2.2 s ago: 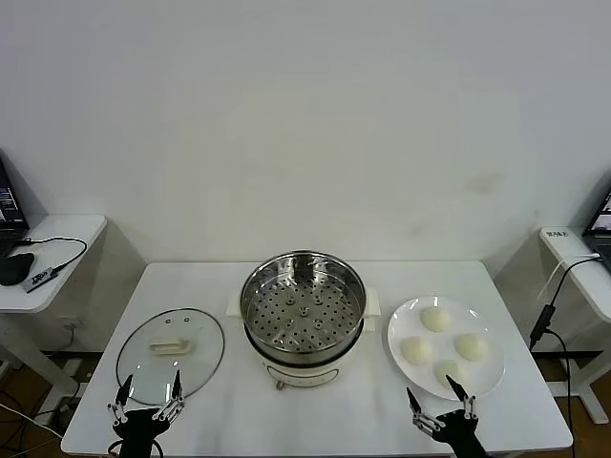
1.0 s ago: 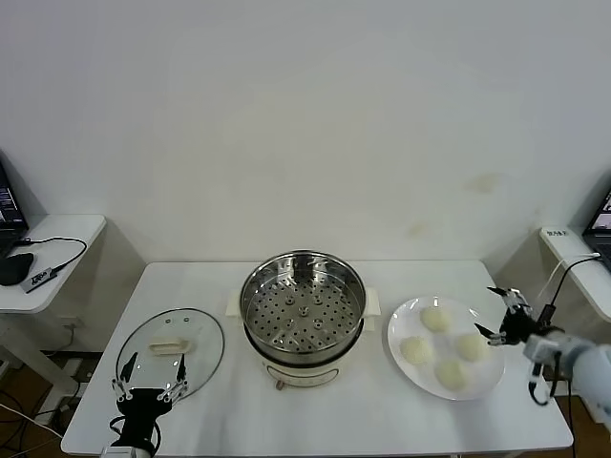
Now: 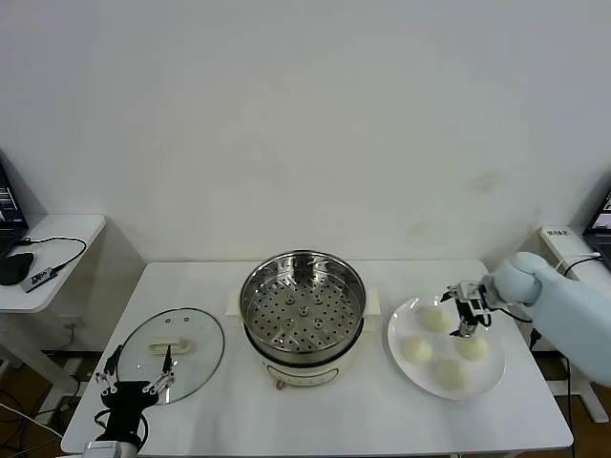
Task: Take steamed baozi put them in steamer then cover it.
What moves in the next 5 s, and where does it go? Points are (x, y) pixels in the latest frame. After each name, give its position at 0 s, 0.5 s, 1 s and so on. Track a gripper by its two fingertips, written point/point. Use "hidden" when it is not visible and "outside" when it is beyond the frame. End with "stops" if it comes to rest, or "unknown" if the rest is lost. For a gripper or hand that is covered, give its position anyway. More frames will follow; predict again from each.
white baozi: (434, 319) (434, 319) (433, 316) (407, 296) (375, 272) (343, 247) (318, 260) (299, 277) (297, 279) stops
robot's left gripper: (123, 347)/(171, 348) (116, 345)/(165, 345) (113, 344)/(162, 344) (115, 344)/(164, 344) (119, 340)/(168, 342) (115, 342)/(163, 342) (105, 341)/(154, 340) (101, 340)/(151, 339) (101, 337)/(151, 337) (102, 334)/(152, 335) (105, 330)/(153, 332)
robot's right gripper: (443, 306)/(451, 338) (436, 307)/(444, 337) (435, 311)/(441, 332) (439, 301)/(445, 321) (411, 247)/(417, 269) (337, 234)/(348, 256) (299, 263)/(318, 279) (291, 278)/(312, 288) (287, 272)/(317, 287) (321, 243)/(347, 270) (396, 261)/(412, 296)

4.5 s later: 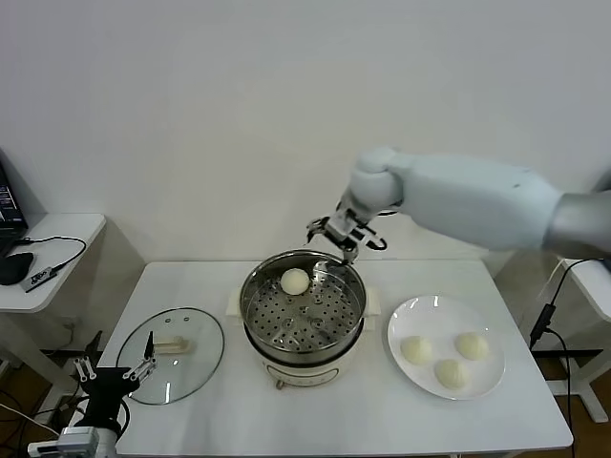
white baozi: (416, 350) (416, 350) (416, 350) (416, 350) (418, 345) (421, 337) (416, 322) (374, 277) (328, 275) (279, 302) (276, 306)
robot's right gripper: (321, 243)/(347, 270) (396, 261)/(412, 296) (425, 305)/(438, 340) (423, 330)/(436, 364) (415, 338)/(427, 371) (416, 339)/(425, 364) (423, 309)/(431, 334) (381, 252)/(388, 279) (310, 266)/(315, 293) (279, 293)/(283, 319) (279, 290)/(285, 324)

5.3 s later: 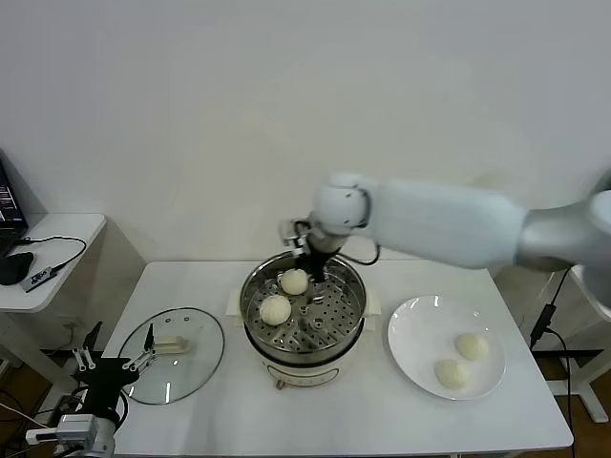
white baozi: (451, 373) (451, 373) (451, 373) (451, 373) (450, 373) (450, 372) (451, 353) (436, 305) (384, 274) (323, 298) (306, 320)
robot's left gripper: (100, 324)/(151, 326) (112, 324)/(162, 327) (122, 331)/(170, 335) (122, 336)/(170, 340) (119, 337)/(167, 341) (119, 337)/(167, 340) (120, 333)/(169, 337) (125, 328)/(174, 332) (119, 330)/(168, 334) (107, 334)/(157, 336) (104, 334)/(155, 335)
robot's right gripper: (308, 270)/(318, 304) (394, 280)/(409, 316) (457, 339)/(473, 377) (464, 355)/(480, 392) (451, 357)/(466, 393) (450, 362)/(460, 388) (454, 350)/(463, 374) (444, 289)/(451, 314) (368, 255)/(379, 280) (309, 290)/(327, 311) (295, 316)/(319, 331)

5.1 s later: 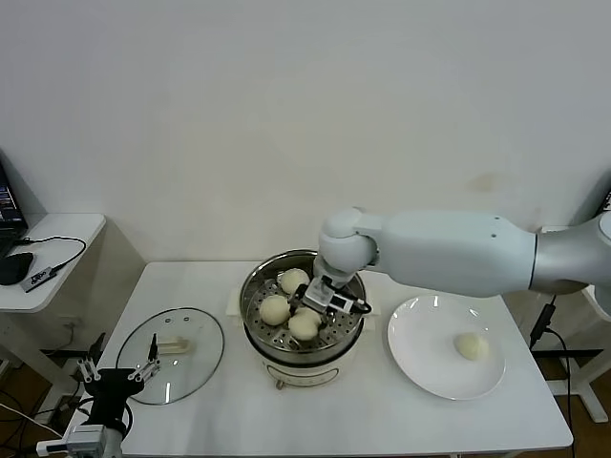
white baozi: (471, 346) (471, 346) (471, 346) (471, 346) (471, 346) (471, 346) (471, 346) (471, 346) (472, 345) (475, 336) (459, 302)
robot's left gripper: (104, 334)/(155, 336) (105, 335)/(155, 336) (105, 334)/(155, 335) (106, 329)/(156, 332) (119, 325)/(167, 330) (125, 326)/(172, 333) (122, 332)/(168, 337) (120, 332)/(167, 337) (119, 333)/(166, 338) (120, 331)/(166, 337) (124, 327)/(170, 334)
robot's right gripper: (296, 320)/(320, 334) (294, 328)/(320, 341) (292, 316)/(327, 335) (320, 273)/(349, 300) (408, 266)/(425, 300) (466, 308)/(478, 343) (482, 329)/(493, 363) (473, 333)/(483, 364) (471, 337)/(478, 361) (478, 336)/(484, 356) (461, 295)/(467, 316)

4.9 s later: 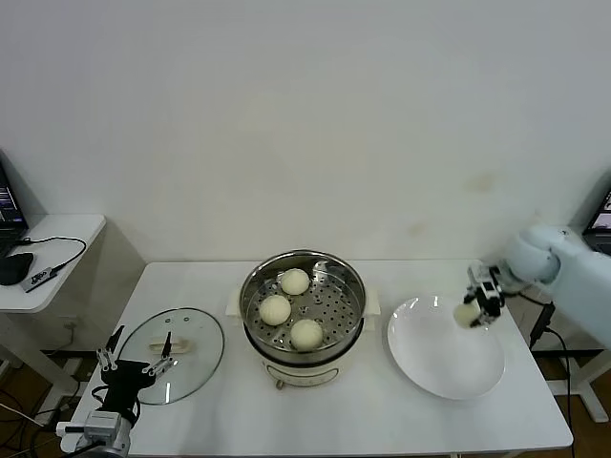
white baozi: (468, 314) (409, 268) (346, 268) (325, 288) (323, 295) stops
robot's left gripper: (123, 328)/(170, 334) (123, 325)/(170, 331) (117, 327)/(164, 332) (113, 327)/(161, 332) (115, 327)/(162, 333) (116, 326)/(163, 331) (118, 327)/(164, 332) (120, 328)/(166, 334) (121, 316)/(151, 337) (147, 334)/(156, 358) (159, 324)/(163, 348)
robot's right gripper: (468, 308)/(474, 328) (407, 253)/(414, 275) (342, 260)/(347, 283) (329, 285)/(331, 307) (327, 284)/(329, 312) (331, 258)/(330, 294) (352, 237)/(335, 272) (419, 241)/(385, 263) (522, 299)/(478, 307) (550, 327)/(503, 330) (553, 344)/(506, 345)

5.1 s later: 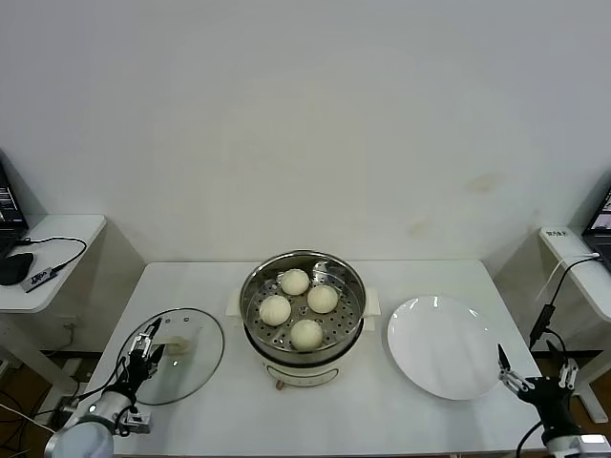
glass lid with cream handle: (170, 356) (170, 355) (168, 353) (157, 347) (144, 328) (169, 306) (226, 294) (274, 285) (298, 295) (302, 300) (303, 302)
robot's left gripper: (161, 321)/(165, 345) (166, 311)/(170, 335) (167, 316)/(170, 328) (162, 316)/(162, 318) (129, 301)/(130, 303) (155, 267)/(156, 270) (219, 257)/(220, 260) (267, 246)/(268, 249) (298, 255)/(299, 258) (301, 262)/(301, 264) (305, 264)/(305, 266)
robot's right gripper: (554, 347)/(506, 348) (551, 353)/(504, 354) (543, 357)/(498, 359) (533, 353)/(488, 356) (517, 345)/(474, 351) (502, 342)/(461, 349) (484, 344)/(445, 353) (477, 349)/(439, 359) stops

